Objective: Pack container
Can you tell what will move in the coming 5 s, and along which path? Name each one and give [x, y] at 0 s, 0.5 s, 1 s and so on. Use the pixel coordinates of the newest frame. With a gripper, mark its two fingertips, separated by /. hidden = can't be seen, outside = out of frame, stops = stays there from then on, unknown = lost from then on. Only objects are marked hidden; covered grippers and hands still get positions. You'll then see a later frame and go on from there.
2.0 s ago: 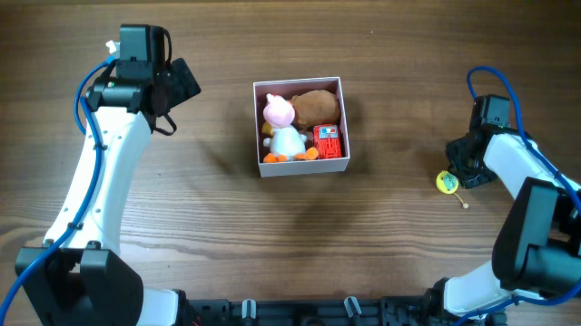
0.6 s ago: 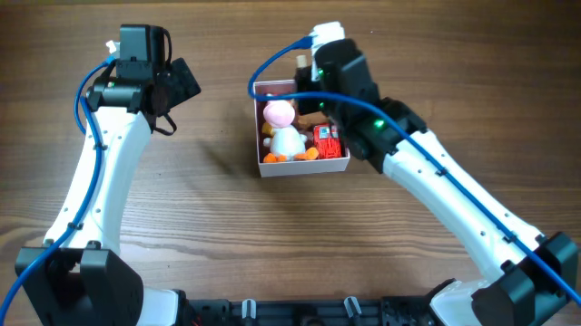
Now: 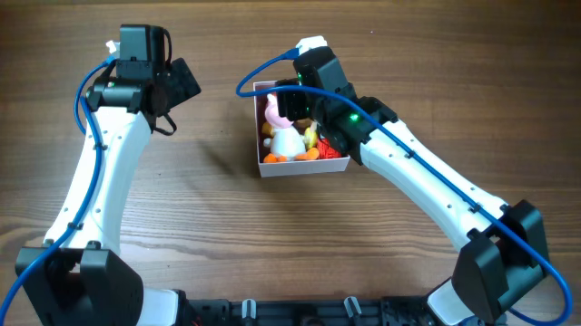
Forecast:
robot's right gripper: [278, 88]/[311, 81] [323, 81]/[362, 82] [360, 104]/[407, 108] [375, 99]/[421, 108] [375, 99]/[421, 108] [421, 71]/[477, 89] [552, 216]/outside [506, 179]/[547, 197] [433, 157]/[484, 159] [415, 164]/[467, 161] [413, 167]/[464, 164]

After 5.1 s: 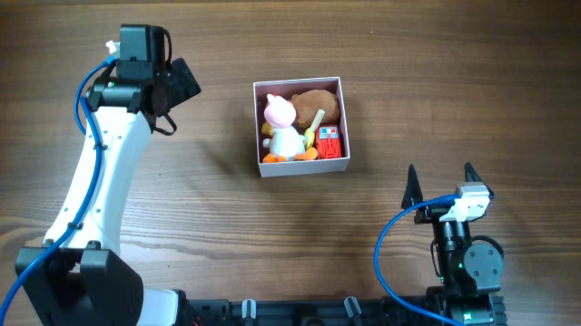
robot's left gripper: [137, 98]/[181, 77] [137, 98]/[181, 77] [120, 86]/[169, 61] [9, 175]/[70, 151] [15, 279]/[73, 268] [73, 243]/[124, 227] [109, 169]/[153, 160] [147, 166]/[195, 166] [164, 168]/[214, 177] [169, 168]/[219, 181] [169, 168]/[219, 181]

